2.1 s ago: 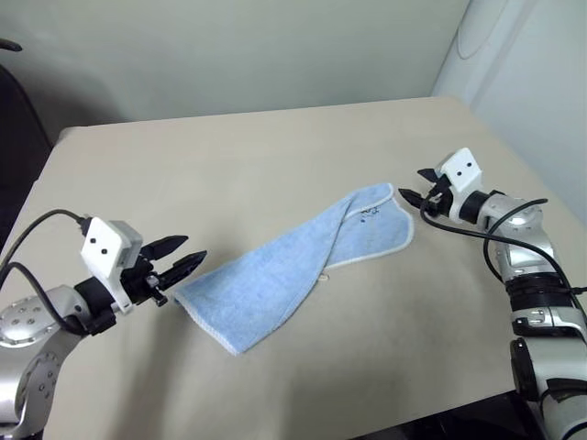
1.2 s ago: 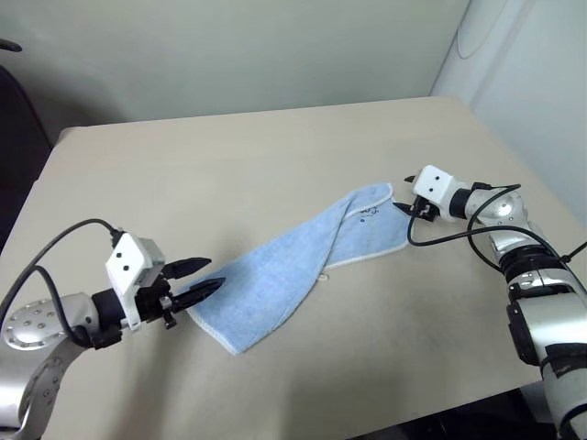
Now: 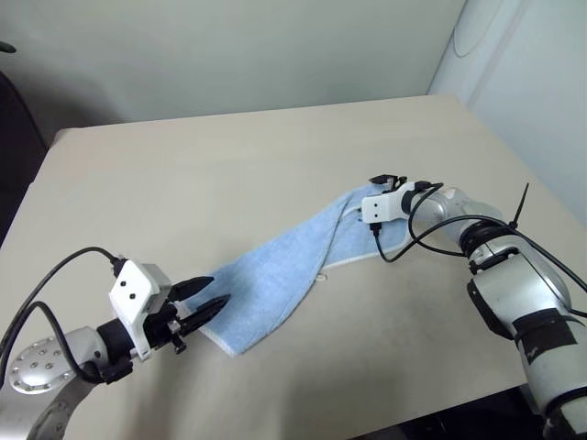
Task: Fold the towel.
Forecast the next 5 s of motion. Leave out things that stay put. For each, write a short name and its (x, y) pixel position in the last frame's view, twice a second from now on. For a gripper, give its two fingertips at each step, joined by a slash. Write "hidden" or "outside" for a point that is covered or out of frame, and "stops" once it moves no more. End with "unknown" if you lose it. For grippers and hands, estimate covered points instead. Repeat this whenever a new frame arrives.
light blue towel: (293, 264) (293, 264) (293, 264) (296, 262) (297, 261) (297, 261) (299, 261) (302, 257) (303, 243) (289, 176) (294, 120)
left gripper: (215, 278)/(230, 295) (211, 277)/(227, 304) (224, 293)/(229, 342) (249, 324)/(241, 381) (247, 318)/(239, 370) (251, 301)/(237, 353) (268, 293)/(247, 343) (280, 299)/(264, 328) (244, 244)/(248, 247) (193, 127)/(197, 129) (174, 68)/(179, 70)
right gripper: (366, 214)/(369, 181) (372, 199)/(373, 193) (380, 199)/(381, 195) (394, 198)/(394, 193) (399, 199)/(399, 195) (396, 202)/(396, 199) (393, 205)/(393, 201) (392, 205)/(391, 201) (404, 197)/(404, 193) (429, 138)/(430, 134) (448, 102)/(449, 98)

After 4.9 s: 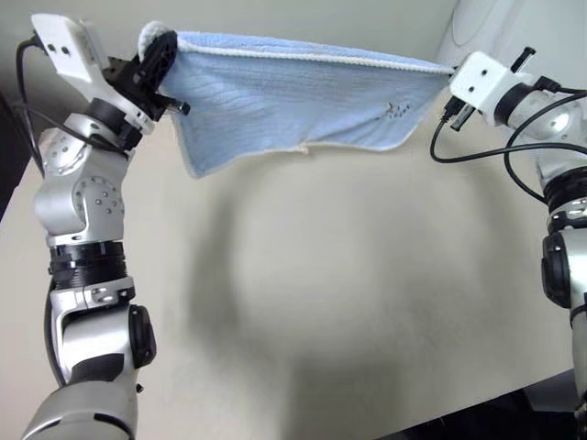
light blue towel: (291, 96) (309, 214) (318, 277) (290, 261) (267, 172) (258, 193) (293, 262) (291, 273) (282, 270) stops
left gripper: (169, 31)/(174, 33) (195, 215)/(200, 218) (236, 324)/(240, 327) (189, 254)/(194, 256) (139, 123)/(144, 126) (152, 186)/(157, 190) (189, 294)/(194, 297) (193, 302)/(197, 305) (188, 284)/(193, 286) (172, 286)/(203, 290) (166, 308)/(197, 313)
right gripper: (451, 72)/(452, 69) (435, 221)/(435, 216) (446, 254)/(446, 249) (413, 203)/(413, 198) (415, 119)/(415, 115) (427, 156)/(427, 151) (436, 224)/(437, 219) (412, 218)/(412, 214) (387, 203)/(387, 198) (382, 212)/(387, 181) (391, 195)/(401, 159)

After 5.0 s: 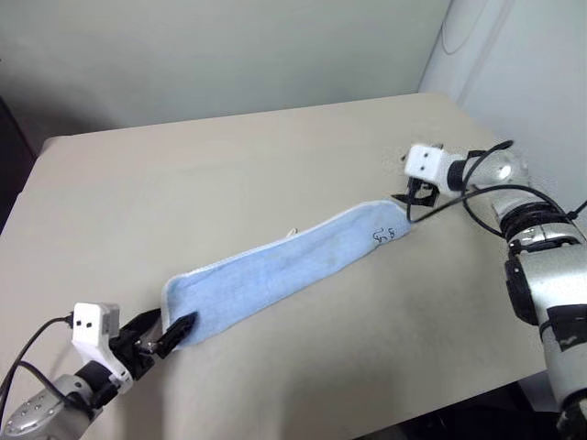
light blue towel: (282, 270) (282, 270) (281, 271) (279, 271) (279, 271) (300, 263) (305, 262) (311, 261) stops
left gripper: (166, 308)/(197, 313) (171, 251)/(207, 264) (194, 239)/(230, 255) (216, 243)/(249, 259) (214, 246)/(248, 262) (211, 244)/(246, 260) (215, 245)/(249, 261) (219, 245)/(253, 261) (221, 247)/(255, 262) (222, 246)/(256, 262) (213, 247)/(247, 259)
right gripper: (391, 195)/(401, 159) (406, 206)/(412, 198) (405, 211)/(414, 217) (389, 211)/(402, 229) (375, 209)/(390, 227) (404, 215)/(408, 221) (374, 232)/(378, 234) (345, 249)/(348, 247) (328, 262)/(331, 251) (335, 257)/(340, 234) (343, 240)/(347, 230)

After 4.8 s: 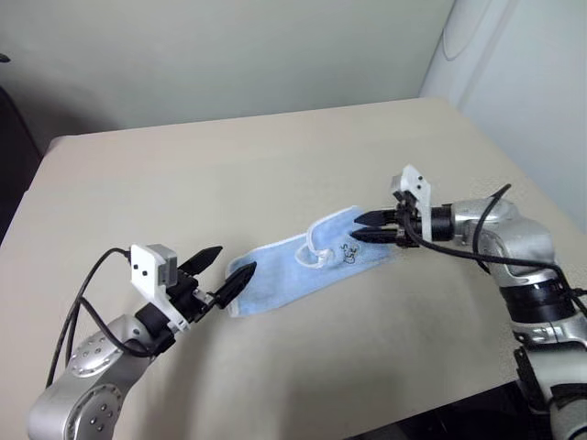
light blue towel: (312, 260) (312, 261) (314, 262) (316, 262) (316, 263) (289, 268) (287, 265) (305, 259) stops
left gripper: (223, 247)/(257, 262) (198, 248)/(231, 255) (224, 264)/(243, 271) (250, 280)/(255, 287) (257, 294)/(255, 301) (213, 298)/(213, 304) (226, 265)/(228, 268) (299, 258)/(301, 261) (329, 266)/(344, 277) (316, 248)/(340, 261) (292, 227)/(305, 234)
right gripper: (349, 235)/(354, 220) (334, 248)/(336, 246) (333, 230)/(335, 227) (333, 212)/(335, 209) (333, 200)/(335, 198) (337, 202)/(339, 199) (339, 204)/(341, 201) (352, 197)/(354, 195) (361, 194)/(363, 192) (360, 196)/(363, 193) (344, 198)/(346, 195)

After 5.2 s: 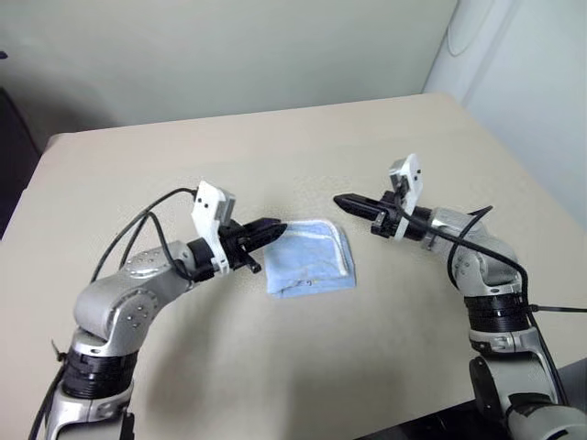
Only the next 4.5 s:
light blue towel: (310, 258) (310, 262) (310, 262) (310, 262) (309, 261) (308, 260) (384, 197) (464, 199) (466, 200) (457, 198)
left gripper: (281, 220)/(287, 225) (292, 260)/(294, 263) (241, 230)/(244, 233) (221, 257)/(223, 258) (229, 257)/(231, 259) (235, 257)/(238, 259) (237, 257)/(238, 259) (245, 247)/(248, 249) (241, 256)/(243, 258) (186, 215)/(190, 217)
right gripper: (333, 199)/(336, 196) (305, 262)/(306, 259) (332, 245)/(339, 232) (338, 248)/(351, 247) (328, 253)/(339, 253) (318, 258)/(326, 260) (400, 192)/(404, 197) (474, 203)/(476, 210) (472, 193)/(478, 217) (438, 159)/(470, 156)

